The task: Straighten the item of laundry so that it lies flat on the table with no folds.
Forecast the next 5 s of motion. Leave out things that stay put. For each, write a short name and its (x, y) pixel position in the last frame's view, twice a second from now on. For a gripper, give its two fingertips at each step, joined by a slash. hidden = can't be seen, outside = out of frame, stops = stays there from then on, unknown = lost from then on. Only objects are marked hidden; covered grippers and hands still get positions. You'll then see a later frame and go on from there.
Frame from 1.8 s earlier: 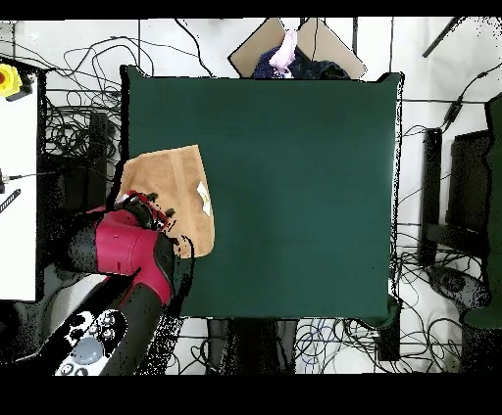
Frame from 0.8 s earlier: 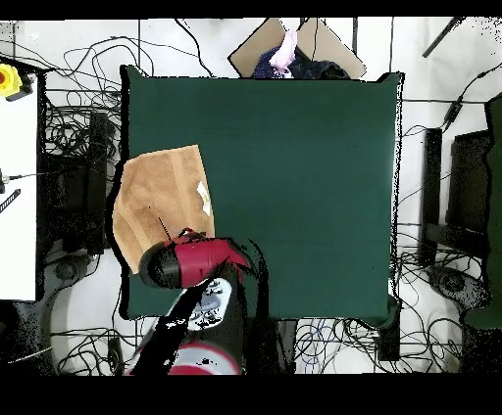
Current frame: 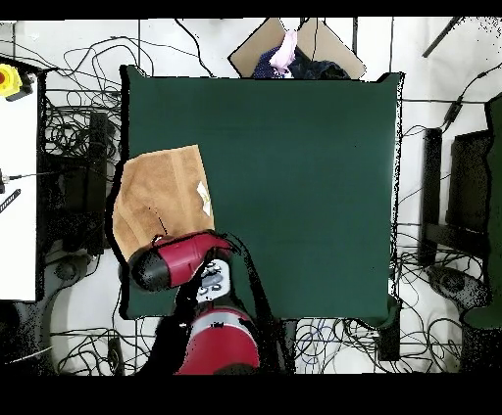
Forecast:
tan towel: (163, 207) (162, 209) (166, 206) (178, 204) (204, 205) (220, 209) (236, 220) (265, 238) (270, 242) stops
gripper: (171, 242)/(184, 244) (177, 249)/(185, 250) (189, 245)/(189, 245) (217, 232)/(217, 232) (254, 233)/(254, 233) (259, 238)/(259, 238) (295, 260)/(295, 260) (307, 276)/(307, 276) (301, 281)/(301, 281) (289, 279)/(303, 281) (277, 276)/(290, 280)

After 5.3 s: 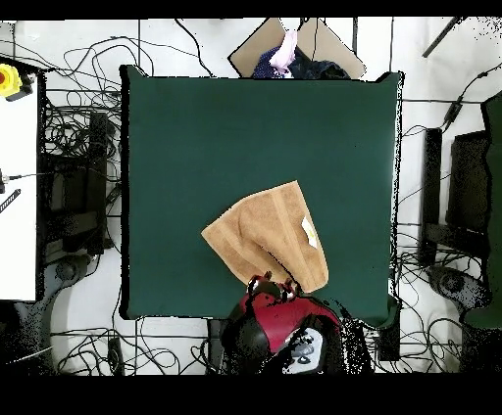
tan towel: (268, 243) (268, 243) (268, 243) (268, 243) (268, 243) (268, 243) (268, 243) (268, 243) (269, 243) (265, 240) (256, 236)
gripper: (271, 275)/(285, 279) (251, 279)/(264, 282) (238, 285)/(251, 288) (240, 280)/(253, 282) (262, 266)/(275, 272) (264, 266)/(277, 271) (255, 268)/(268, 271) (260, 273)/(273, 277) (265, 273)/(265, 273) (250, 269)/(250, 269) (233, 264)/(233, 264)

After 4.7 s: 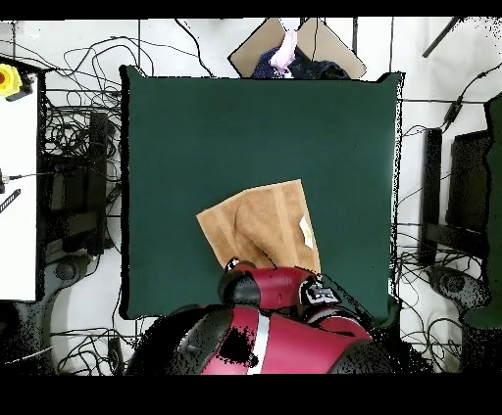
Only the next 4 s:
tan towel: (260, 238) (253, 235) (237, 233) (219, 233) stops
gripper: (244, 268)/(244, 268) (229, 261)/(229, 261) (196, 251)/(196, 251) (173, 245)/(173, 245) (184, 245)/(184, 245) (203, 239)/(213, 248) (204, 234)/(213, 245) (210, 228)/(220, 238) (231, 234)/(242, 242)

